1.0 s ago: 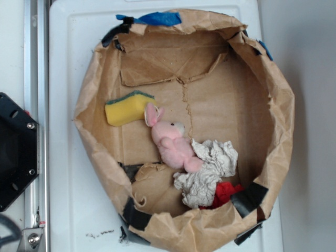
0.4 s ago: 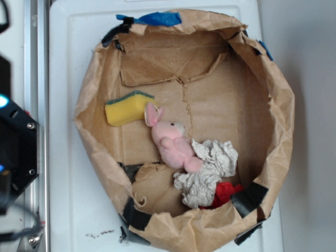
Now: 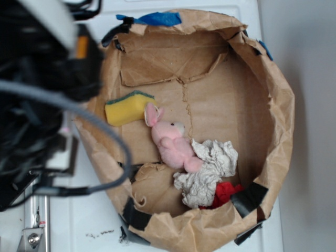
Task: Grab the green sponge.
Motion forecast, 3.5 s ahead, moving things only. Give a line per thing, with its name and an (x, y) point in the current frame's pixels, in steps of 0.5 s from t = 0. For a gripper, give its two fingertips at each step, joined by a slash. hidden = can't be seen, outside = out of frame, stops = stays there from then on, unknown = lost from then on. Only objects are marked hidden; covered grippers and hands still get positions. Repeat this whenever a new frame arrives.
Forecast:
yellow and green sponge: (130, 108) (130, 108) (130, 108) (130, 108) (130, 108) (123, 109) (121, 110) (120, 107)
robot's right gripper: (83, 82)/(70, 156) (141, 71)/(137, 132) (155, 85)/(149, 137) (156, 84)/(150, 136) (147, 93)/(146, 139) (148, 94)/(148, 126) (146, 102)/(146, 123) (153, 100)/(153, 118)

